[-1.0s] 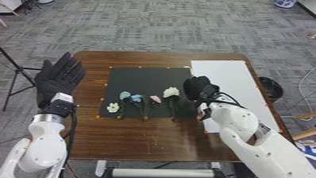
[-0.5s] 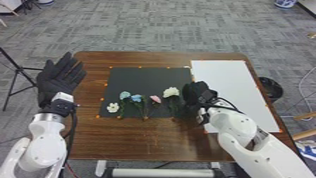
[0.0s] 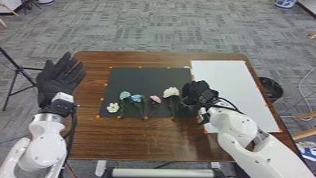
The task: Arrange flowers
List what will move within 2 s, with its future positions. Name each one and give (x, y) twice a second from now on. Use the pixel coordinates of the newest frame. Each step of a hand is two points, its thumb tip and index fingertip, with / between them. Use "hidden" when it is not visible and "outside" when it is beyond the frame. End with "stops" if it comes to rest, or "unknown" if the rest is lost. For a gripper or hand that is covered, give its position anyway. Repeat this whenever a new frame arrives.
left robot hand: (49, 60)/(69, 52) (47, 60)/(67, 52) (43, 61)/(63, 53) (36, 62)/(54, 53) (28, 65)/(47, 56)
right robot hand: (183, 102)/(184, 94) (186, 86)/(188, 77) (197, 68)/(195, 57) (230, 46)/(211, 34) (239, 43)/(220, 31)

